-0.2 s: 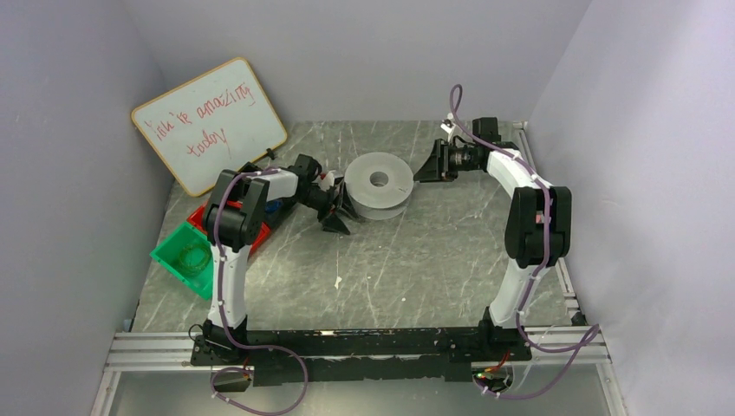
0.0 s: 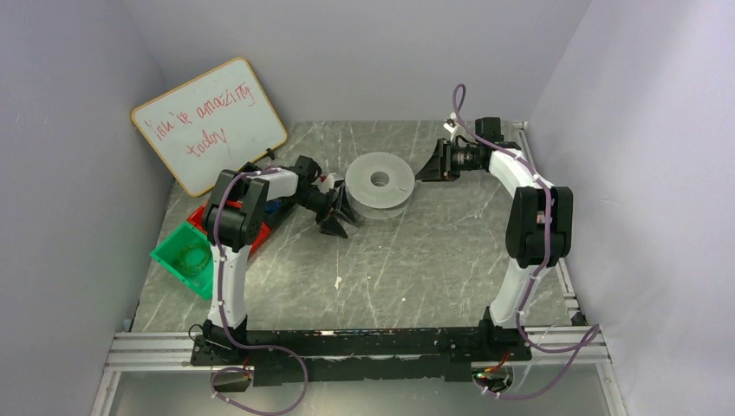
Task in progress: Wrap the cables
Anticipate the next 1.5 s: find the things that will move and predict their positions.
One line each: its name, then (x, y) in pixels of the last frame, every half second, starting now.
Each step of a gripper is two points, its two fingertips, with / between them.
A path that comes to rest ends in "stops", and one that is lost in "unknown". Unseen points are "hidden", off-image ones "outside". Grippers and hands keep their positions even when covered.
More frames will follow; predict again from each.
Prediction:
robot's left gripper: (346, 238)/(358, 227) (325, 224)/(341, 220) (278, 172)/(304, 181) (219, 190)/(256, 209)
robot's right gripper: (416, 177)/(421, 178) (424, 186)/(431, 183) (445, 169)/(474, 151) (473, 187)/(512, 170)

